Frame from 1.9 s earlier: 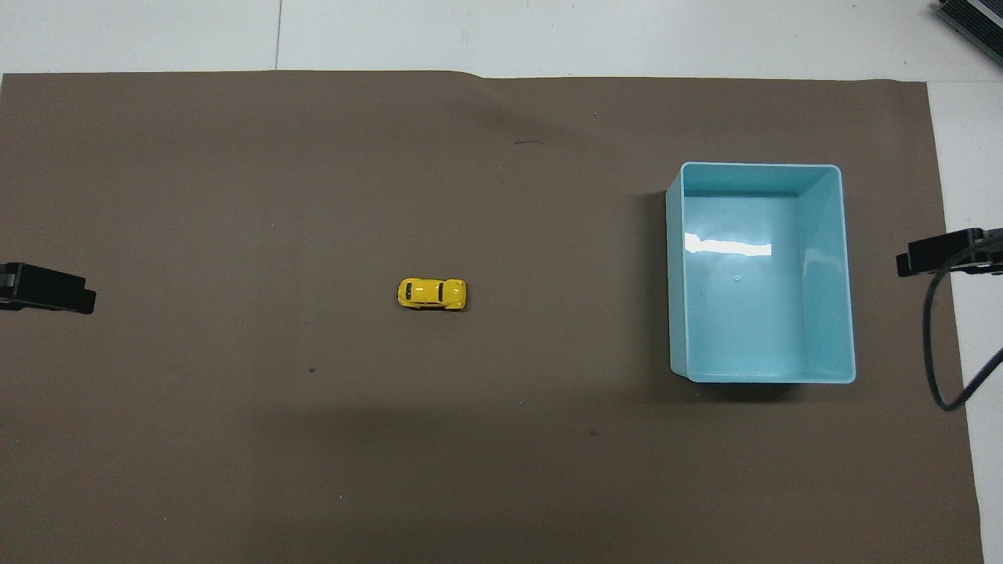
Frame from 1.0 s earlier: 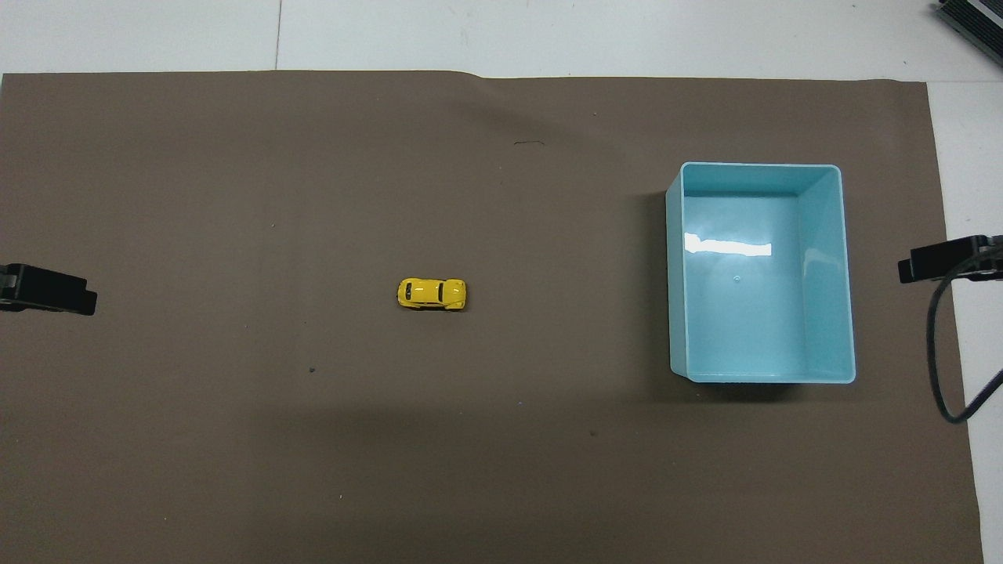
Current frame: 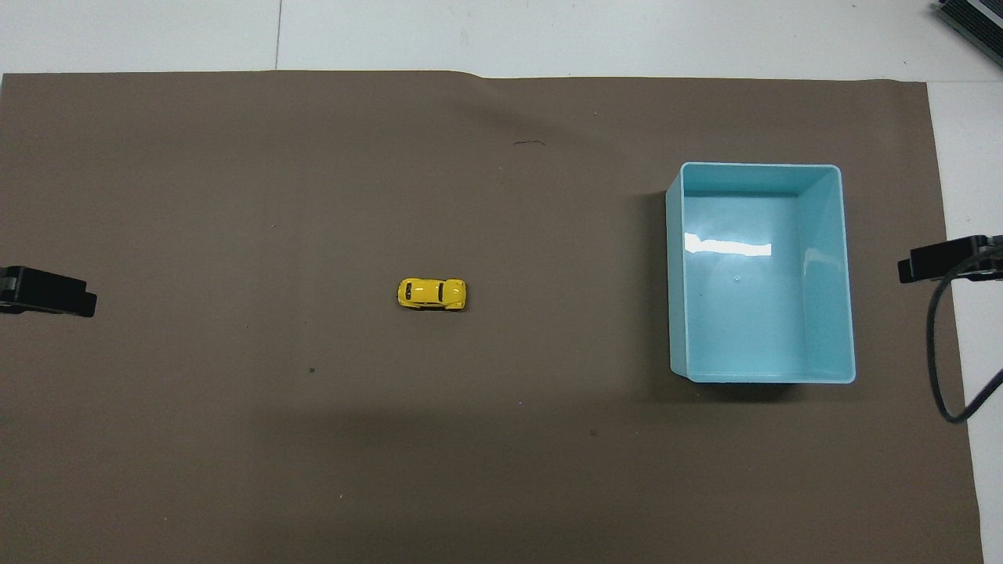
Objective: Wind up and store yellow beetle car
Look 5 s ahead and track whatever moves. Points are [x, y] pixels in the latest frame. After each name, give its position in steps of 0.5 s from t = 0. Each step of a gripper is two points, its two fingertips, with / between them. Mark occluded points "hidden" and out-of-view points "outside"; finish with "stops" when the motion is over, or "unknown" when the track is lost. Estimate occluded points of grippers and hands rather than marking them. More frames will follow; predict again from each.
robot's left gripper: [83, 304]/outside [83, 305]/outside [83, 305]/outside [83, 305]/outside [83, 305]/outside [83, 305]/outside [91, 303]/outside [117, 292]/[25, 320] [134, 273]/[54, 323] [168, 249]/[110, 318] [250, 232]/[227, 310]

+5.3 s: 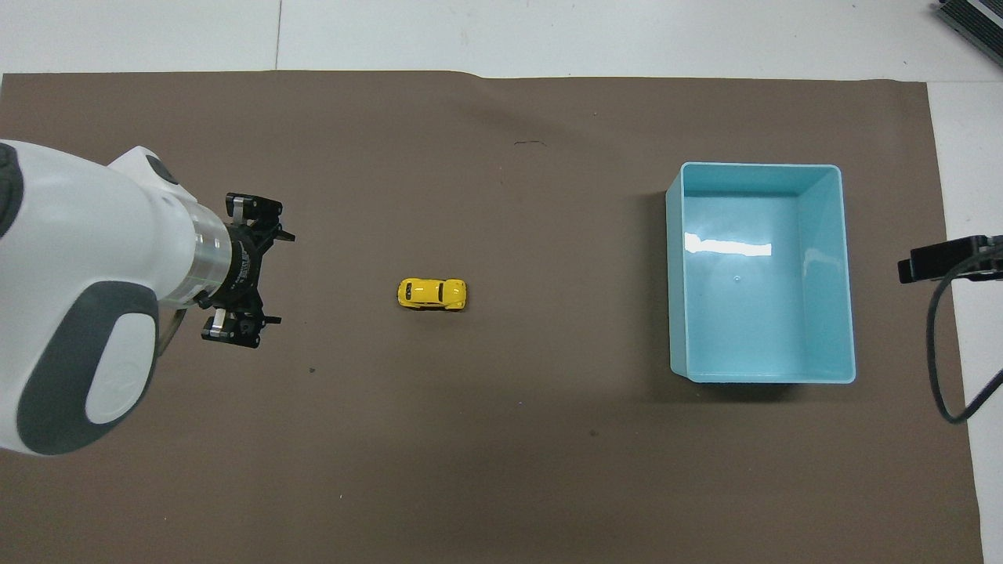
yellow toy beetle car: [433, 293] [433, 293] [433, 293] [433, 293] [433, 293] [434, 290] [436, 287] [433, 285] [412, 282] [387, 280] [366, 278]
robot's left gripper: [285, 239]/[272, 314] [358, 243]/[356, 309] [395, 246]/[395, 305] [417, 257]/[420, 312] [419, 257]/[423, 311] [423, 265]/[426, 300] [425, 270]/[427, 294] [423, 270]/[426, 294] [404, 267]/[408, 291] [377, 264]/[382, 288] [348, 262]/[352, 286]

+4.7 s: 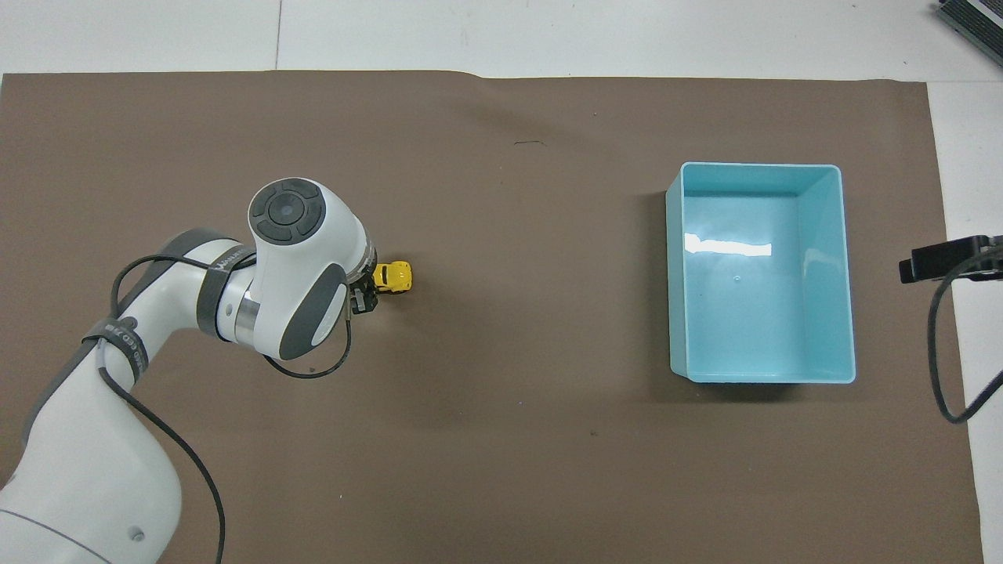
yellow toy beetle car: [378, 279] [357, 277] [361, 277] [454, 269] [610, 255] [624, 251] stops
robot's left gripper: [366, 263]/[371, 287] [344, 261]/[347, 285] [337, 258]/[341, 288] [329, 246]/[335, 298] [329, 243]/[335, 296] [327, 242]/[333, 295] [326, 236]/[333, 289] [321, 218]/[323, 275] [316, 212]/[306, 271] [290, 211]/[268, 270] [245, 218]/[200, 271]
robot's right gripper: [997, 268]/[909, 271] [997, 268]/[909, 271] [998, 268]/[910, 271] [999, 268]/[911, 271] [999, 268]/[911, 271] [998, 268]/[909, 271] [998, 268]/[910, 271] [949, 248]/[863, 267] [903, 227]/[832, 274] [829, 226]/[786, 290] [791, 210]/[764, 278]

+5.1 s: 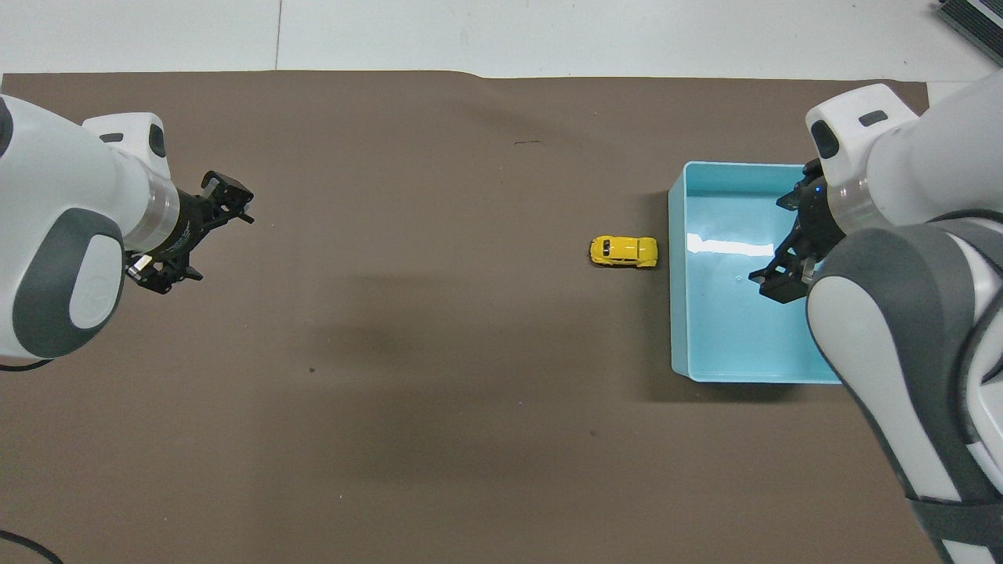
yellow toy beetle car: [624, 251] [624, 251] [624, 251] [624, 251] [624, 251] [624, 251] [624, 251] [624, 251] [621, 253] [623, 242] [630, 229]
robot's left gripper: [242, 218]/[195, 270] [234, 227]/[170, 262] [218, 242]/[144, 252] [195, 251]/[114, 257] [143, 264]/[49, 265] [121, 272]/[25, 273] [114, 279]/[19, 280] [125, 276]/[32, 277] [107, 280]/[14, 284] stops
robot's right gripper: [784, 207]/[759, 275] [732, 200]/[717, 267] [683, 193]/[676, 257] [663, 190]/[660, 251] [639, 205]/[637, 260] [624, 220]/[624, 273] [619, 226]/[619, 279] [621, 230]/[621, 274] [616, 239]/[616, 264] [616, 227]/[616, 253] [622, 212]/[622, 240]

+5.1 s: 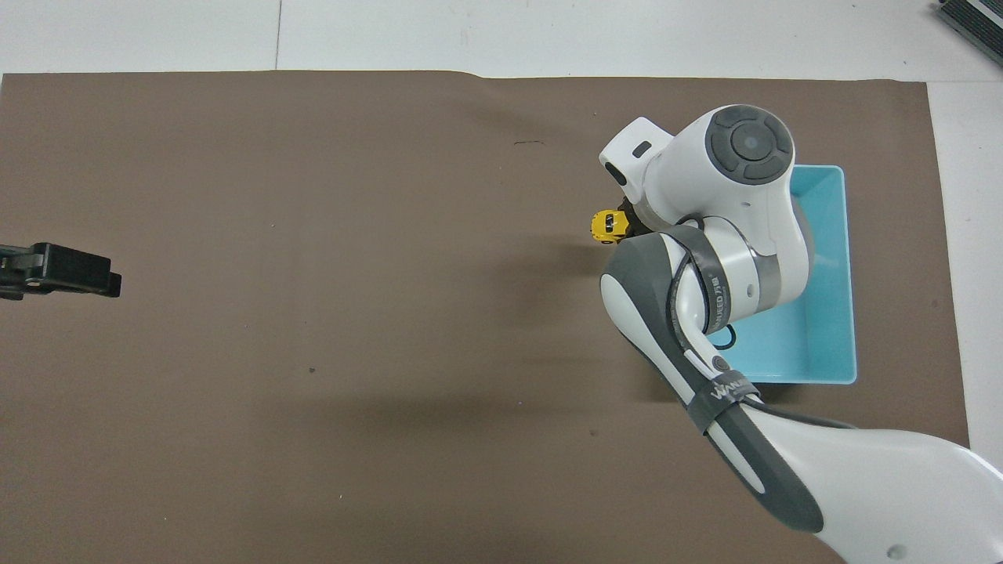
yellow toy beetle car: [632, 227] [668, 230] [730, 249] [757, 270] [762, 277] [755, 279] [747, 280] stops
robot's right gripper: [624, 211]/[624, 239] [660, 214]/[660, 244] [724, 229]/[725, 258] [758, 261]/[759, 290] [760, 261]/[762, 289] [747, 264]/[748, 291] [743, 266]/[745, 292] [740, 266]/[742, 294] [743, 248]/[746, 303] [751, 228]/[755, 284] [771, 208]/[775, 269]

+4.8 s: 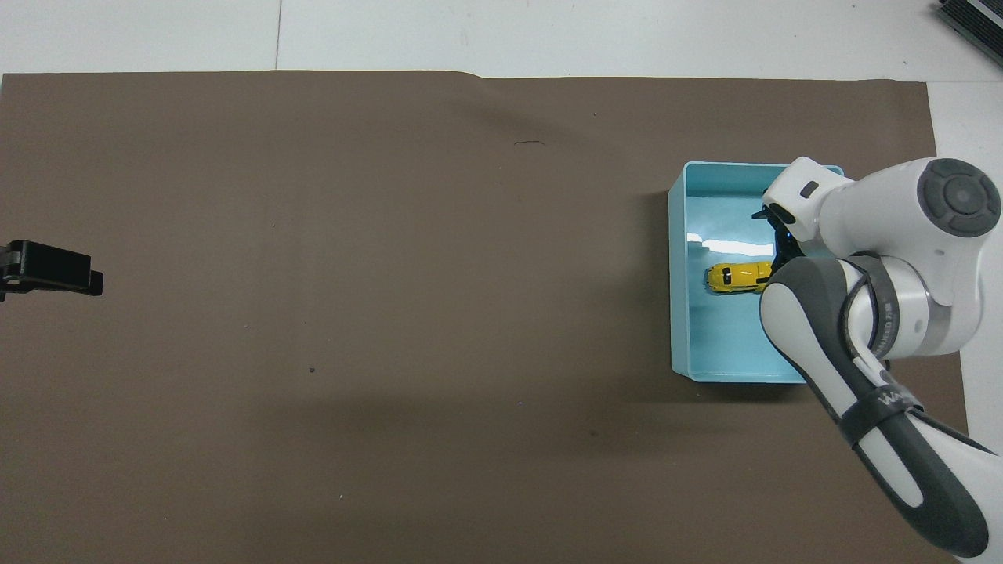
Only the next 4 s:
robot's right gripper: [758, 218]/[763, 276] [807, 193]/[806, 258] [871, 197]/[849, 267] [909, 204]/[856, 261] [937, 218]/[864, 255] [915, 242]/[830, 252] [932, 243]/[846, 247] [942, 243]/[856, 246] [940, 244]/[855, 247]

